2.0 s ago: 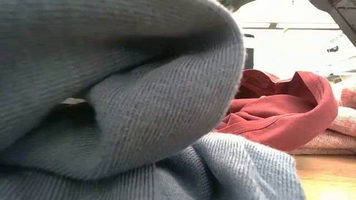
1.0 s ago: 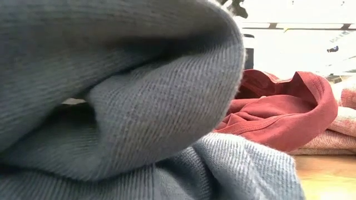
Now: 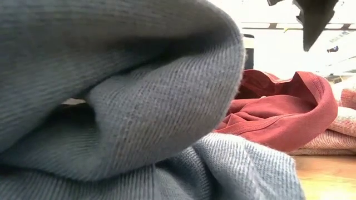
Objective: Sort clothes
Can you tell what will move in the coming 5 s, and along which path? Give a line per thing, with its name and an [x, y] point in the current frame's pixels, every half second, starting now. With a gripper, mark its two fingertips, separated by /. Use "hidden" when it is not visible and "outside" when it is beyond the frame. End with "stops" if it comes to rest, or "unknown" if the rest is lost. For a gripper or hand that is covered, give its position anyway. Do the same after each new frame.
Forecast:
pink striped garment: [330, 118] [330, 117] [329, 116] [323, 107] [309, 86] [293, 69] [278, 73] [256, 66] [250, 67] [249, 72] [248, 75]
maroon shirt: [274, 111] [273, 111] [273, 111] [272, 109] [269, 106] [267, 102] [275, 117] [277, 121] stops
robot's left gripper: [119, 42]/[114, 31] [119, 42]/[114, 31] [119, 41]/[115, 30] [123, 34]/[120, 23] [123, 35]/[120, 23] [123, 35]/[120, 23] [123, 35]/[120, 23] [125, 40]/[122, 29] [129, 49]/[127, 40] [129, 47]/[128, 39] [125, 19]/[123, 8]
robot's right gripper: [307, 51]/[307, 55] [339, 107]/[333, 108] [328, 137]/[327, 137] [322, 119]/[321, 119] [298, 46]/[298, 47] outside outside outside outside [180, 14]/[180, 14] [196, 47]/[197, 47]

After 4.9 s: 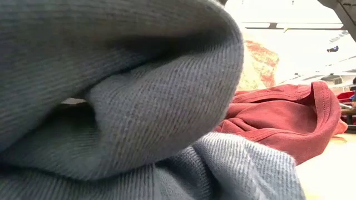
pink striped garment: [248, 75] [248, 75] [248, 75] [248, 75] [248, 75] [248, 75] [247, 75] [246, 72] [245, 69] [244, 63] [240, 61]
robot's left gripper: [126, 29]/[124, 20] [113, 14]/[111, 2] [113, 15]/[111, 4] [112, 15]/[110, 3] [112, 14]/[109, 2] [112, 13]/outside [113, 11]/outside [113, 11]/outside [113, 11]/outside [114, 13]/outside [117, 19]/[115, 6]
robot's right gripper: [195, 45]/[195, 46] [199, 45]/[203, 48] [213, 12]/[220, 19] outside [292, 21]/[296, 28] [275, 69]/[280, 75] [259, 95]/[265, 100] [250, 98]/[250, 98] [234, 58]/[234, 58] [215, 6]/[215, 6] outside

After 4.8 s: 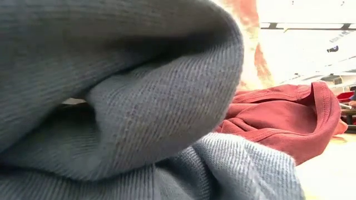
pink striped garment: [242, 56] [238, 67] [238, 67] [238, 67] [238, 67] [238, 67] [238, 67] [238, 67] [238, 67] [239, 67] hidden
robot's right gripper: outside [171, 11]/[171, 11] [176, 67]/[176, 67] [183, 44]/[186, 47] [213, 17]/[218, 24] [260, 23]/[264, 30] [279, 75]/[284, 79] [261, 99]/[266, 101] [256, 105]/[257, 105] [234, 55]/[234, 55] outside

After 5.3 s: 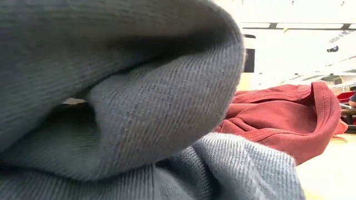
robot's left gripper: [117, 19]/[116, 6] [117, 19]/[116, 7] [117, 19]/[116, 7] [117, 19]/[116, 6] [117, 19]/[116, 6] [117, 20]/[115, 8] [116, 22]/[114, 10] [116, 22]/[114, 10] [116, 22]/[114, 10] [113, 26]/[112, 14] [113, 26]/[112, 13]
robot's right gripper: outside outside outside [193, 22]/[193, 22] [184, 69]/[184, 69] [187, 105]/[187, 105] [183, 82]/[187, 85] [199, 43]/[205, 50] [237, 8]/[242, 15] [291, 26]/[297, 31] [310, 95]/[320, 96]

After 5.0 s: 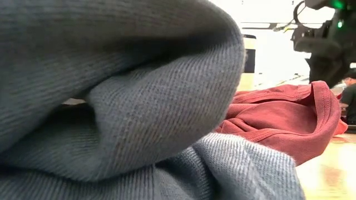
bright red sock: [334, 128] [333, 128] [324, 116] [280, 51] [253, 13] hidden hidden hidden hidden hidden hidden
robot's left gripper: [113, 26]/[112, 13] [114, 25]/[113, 13] [114, 26]/[113, 13] [113, 26]/[112, 14] [114, 26]/[113, 14] [114, 27]/[113, 15] [113, 29]/[112, 18] [113, 32]/[114, 22] [110, 36]/[111, 26] [96, 39]/[97, 32] [91, 61]/[93, 58]
robot's right gripper: [310, 95]/[320, 96] [321, 135]/[330, 134] [321, 130]/[321, 130] [287, 66]/[287, 66] outside [211, 5]/[211, 6] [199, 32]/[203, 36] [230, 10]/[236, 18] [276, 34]/[282, 42] [288, 86]/[294, 97] [287, 95]/[292, 105]

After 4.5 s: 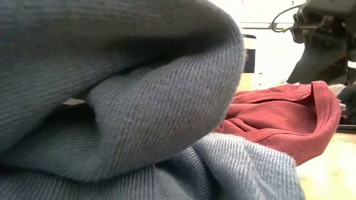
maroon shirt: [277, 121] [277, 121] [284, 122] [297, 125] [311, 130] [322, 135] [322, 136] [319, 129] [317, 123] stops
blue-grey knit sweater: [125, 104] [125, 104] [130, 104] [138, 104] [151, 103] [160, 102] stops
robot's left gripper: [96, 39]/[97, 32] [91, 61]/[93, 58] [95, 80]/[96, 76] [90, 101]/[90, 96] [91, 92]/[91, 92] [109, 50]/[109, 50] outside outside outside outside outside
robot's right gripper: [288, 86]/[294, 97] [287, 95]/[292, 105] [286, 94]/[290, 104] [284, 94]/[288, 104] stops

